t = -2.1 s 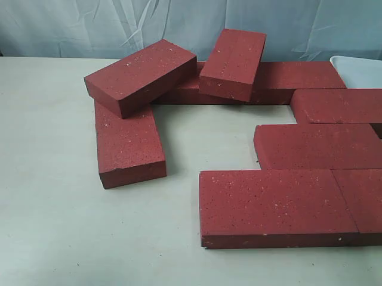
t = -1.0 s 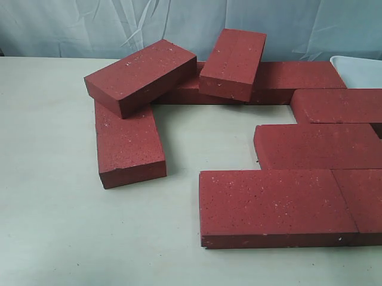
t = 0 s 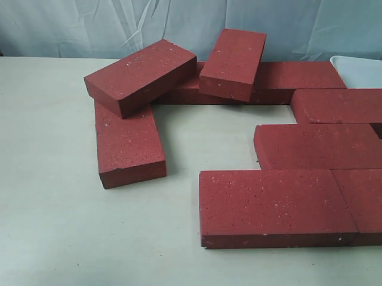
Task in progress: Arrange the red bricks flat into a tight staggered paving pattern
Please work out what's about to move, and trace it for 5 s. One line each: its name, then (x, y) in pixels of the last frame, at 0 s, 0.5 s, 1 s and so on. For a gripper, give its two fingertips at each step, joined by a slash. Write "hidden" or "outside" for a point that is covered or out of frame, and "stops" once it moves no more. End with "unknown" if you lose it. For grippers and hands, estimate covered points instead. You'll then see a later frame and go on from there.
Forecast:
red brick: (141, 78) (141, 78) (141, 78) (141, 78) (139, 79) (132, 83) (124, 87) (114, 94) (100, 105) (86, 115) (81, 120)
red brick: (128, 141) (128, 141) (128, 141) (128, 141) (124, 142) (100, 148) (76, 155) (56, 163) (42, 176) (27, 188) (22, 193)
robot's right gripper: outside outside (257, 75)/(257, 75) (144, 120)/(144, 120) (143, 140)/(143, 140) (100, 135)/(100, 135) (122, 81)/(122, 81) (64, 116)/(64, 116) (88, 84)/(88, 84) (170, 123)/(170, 123) (238, 71)/(238, 71)

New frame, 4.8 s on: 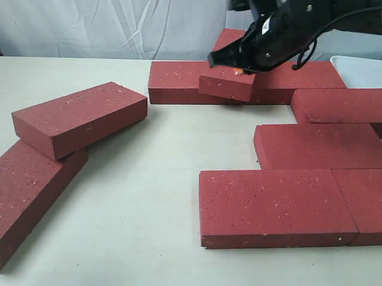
red brick: (233, 66) (233, 66) (233, 66) (227, 64) (225, 75) (225, 74) (222, 71) (221, 74) (220, 77) stops
robot's right gripper: (227, 72)/(227, 72) (233, 64)/(233, 64) (228, 75)/(228, 75) (188, 93)/(188, 93) (239, 40)/(239, 40) (230, 53)/(230, 53) (238, 75)/(238, 75) (239, 60)/(239, 60) (234, 83)/(234, 83) (233, 86)/(237, 91) (232, 84)/(232, 84)

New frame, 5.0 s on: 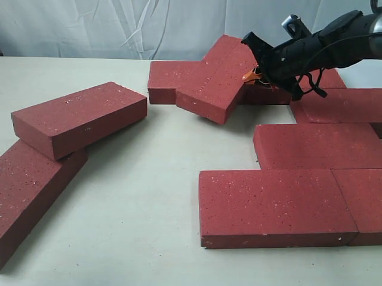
red brick: (218, 79) (221, 80) (221, 80) (213, 76) (218, 79) (230, 90) (232, 102) (229, 113) stops
robot's right gripper: (232, 84)/(232, 84) (246, 94)/(246, 94) (226, 78)/(242, 96) (223, 83)/(229, 90) (234, 88)/(240, 97) (237, 99)/(240, 110) (234, 115)/(236, 130) (220, 71)/(231, 97) (245, 48)/(246, 49) (226, 136)/(226, 136) (203, 166)/(203, 166)

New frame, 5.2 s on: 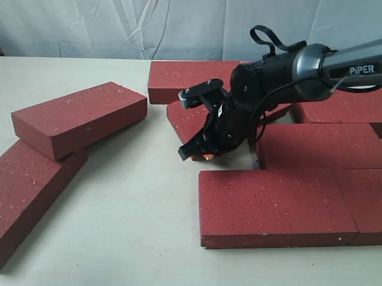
red brick: (81, 120) (81, 120) (81, 120) (81, 120) (74, 119) (64, 117) (64, 117) (64, 117) (58, 111) stops
red brick: (229, 113) (220, 108) (220, 108) (219, 108) (196, 105) (168, 103) (168, 103) (168, 103) (158, 107) (156, 111) (152, 118)
robot's right gripper: (194, 160)/(194, 160) (169, 132)/(169, 132) (230, 77)/(230, 77) (262, 110)/(262, 110) (234, 118)/(234, 118) (216, 113)/(216, 113) (195, 83)/(196, 83) (169, 64)/(169, 64) (169, 92)/(169, 92) (165, 65)/(165, 65) (142, 91)/(142, 91)

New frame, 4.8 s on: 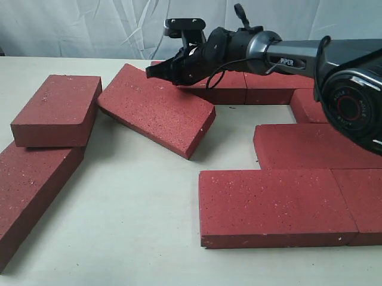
red brick: (156, 111) (146, 129) (151, 124) (156, 119) (163, 114) (165, 114) (165, 114) (172, 114) (191, 114) (212, 114) (229, 114)
robot's right gripper: (151, 84)/(151, 84) (143, 89)/(143, 89) (124, 176)/(124, 176) (165, 163)/(165, 163) (197, 137)/(197, 137) (179, 111)/(179, 111) (77, 104)/(77, 104) (94, 114)/(95, 114) (120, 115)/(120, 115) (136, 117)/(136, 117) (161, 118)/(161, 118)

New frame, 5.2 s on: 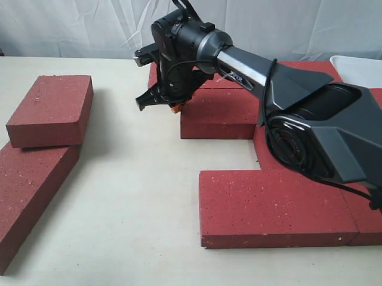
red brick: (236, 114) (244, 114) (247, 114) stops
robot's right gripper: (163, 117)/(163, 117) (170, 111)/(170, 111) (149, 109)/(149, 109) (175, 121)/(175, 121) (154, 124)/(154, 124) (133, 112)/(133, 112) (158, 133)/(158, 133) (306, 116)/(306, 116) (311, 109)/(311, 109) (311, 105)/(311, 105) (310, 104)/(310, 104)

